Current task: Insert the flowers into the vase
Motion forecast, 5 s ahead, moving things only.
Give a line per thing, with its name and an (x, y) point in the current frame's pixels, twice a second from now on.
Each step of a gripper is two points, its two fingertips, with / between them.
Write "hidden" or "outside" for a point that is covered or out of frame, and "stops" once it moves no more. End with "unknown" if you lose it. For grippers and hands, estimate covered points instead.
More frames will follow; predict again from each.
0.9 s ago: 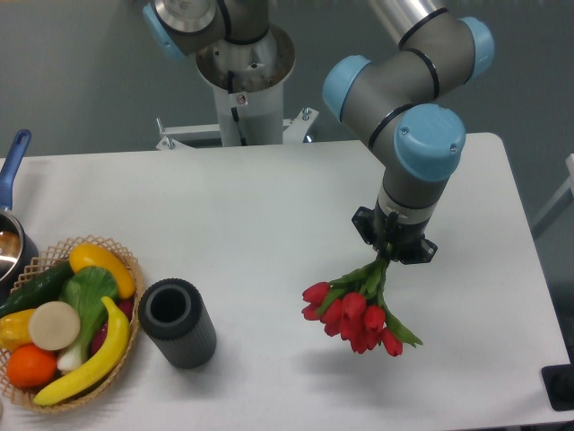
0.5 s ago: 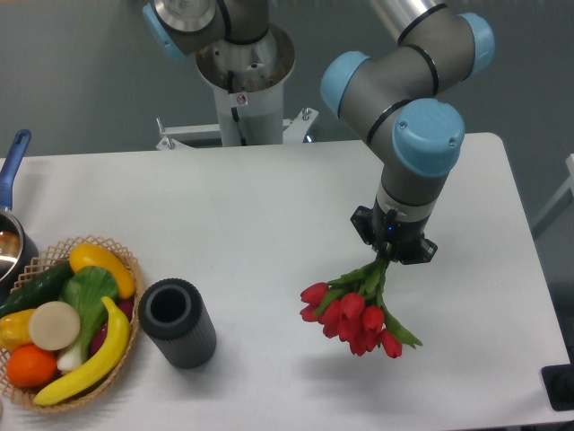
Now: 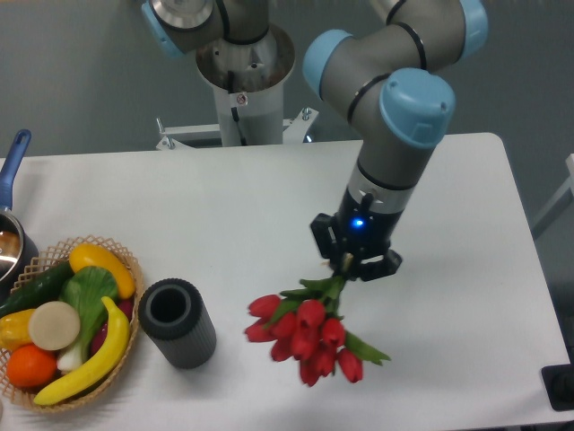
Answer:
red tulip bouquet: (314, 327) (222, 346) (120, 322) (108, 284) (109, 284) (105, 298) (111, 310) (124, 308) (148, 308) (156, 305) (156, 304)
gripper: (341, 281)/(341, 281) (243, 317)/(243, 317) (141, 314)/(141, 314) (131, 295)/(131, 295) (135, 301)/(135, 300) (130, 310)/(129, 308) (135, 322)/(134, 319) (148, 317)/(142, 307) (174, 328)/(151, 293) (199, 319)/(165, 271) (265, 304)/(222, 259)

